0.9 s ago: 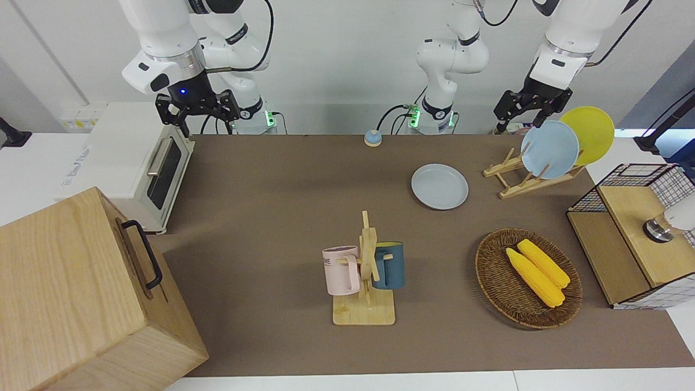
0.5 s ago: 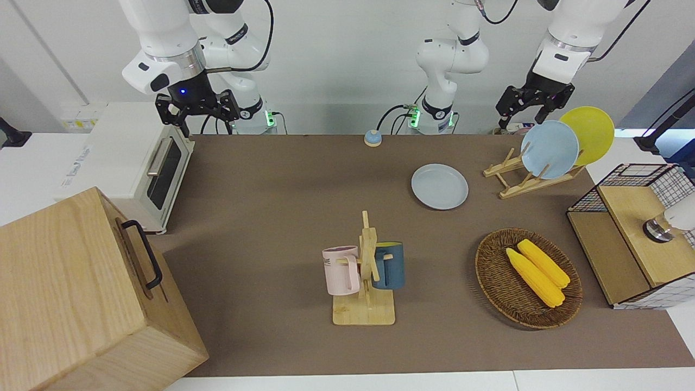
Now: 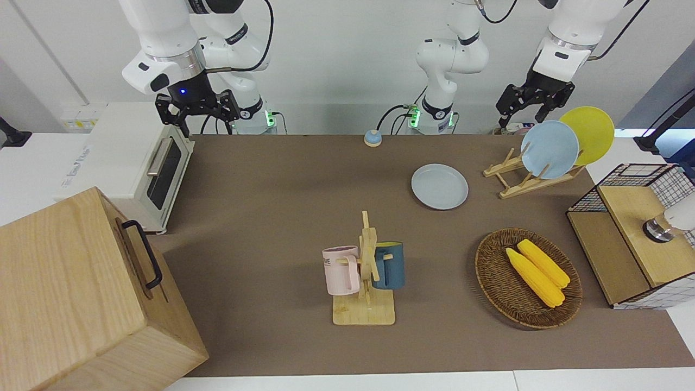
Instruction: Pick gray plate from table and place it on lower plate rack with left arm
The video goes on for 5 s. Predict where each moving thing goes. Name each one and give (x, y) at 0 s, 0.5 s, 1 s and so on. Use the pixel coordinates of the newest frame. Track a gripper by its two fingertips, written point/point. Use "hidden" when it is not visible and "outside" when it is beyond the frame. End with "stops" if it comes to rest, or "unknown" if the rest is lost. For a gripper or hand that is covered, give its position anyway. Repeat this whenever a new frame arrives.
robot's left gripper: (504, 125)/(537, 121) (509, 126)/(542, 121) (502, 135)/(533, 130) (478, 168)/(506, 163) (462, 174)/(488, 169) (456, 179)/(480, 173) (453, 185)/(475, 179) (461, 184)/(464, 184) (462, 184)/(463, 184) (464, 183)/(464, 183) (478, 178)/(479, 177)

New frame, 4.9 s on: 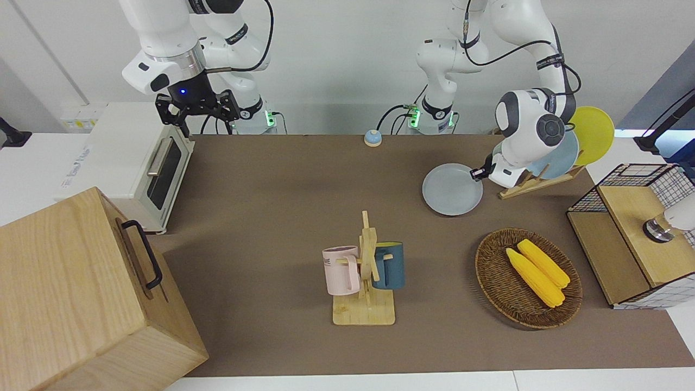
gray plate: (452, 189) (463, 180) (481, 173) (496, 164) (513, 156) (527, 152) (533, 154) (531, 162) (520, 166) stops
robot's left gripper: (477, 178)/(477, 178) (487, 168)/(487, 168) (509, 159)/(509, 158) (521, 149)/(522, 148) (541, 134)/(542, 134) (553, 128)/(553, 127) (559, 127)/(560, 127) (552, 138)/(553, 138) (541, 144)/(542, 144) (523, 152)/(541, 138) (504, 158)/(531, 139)

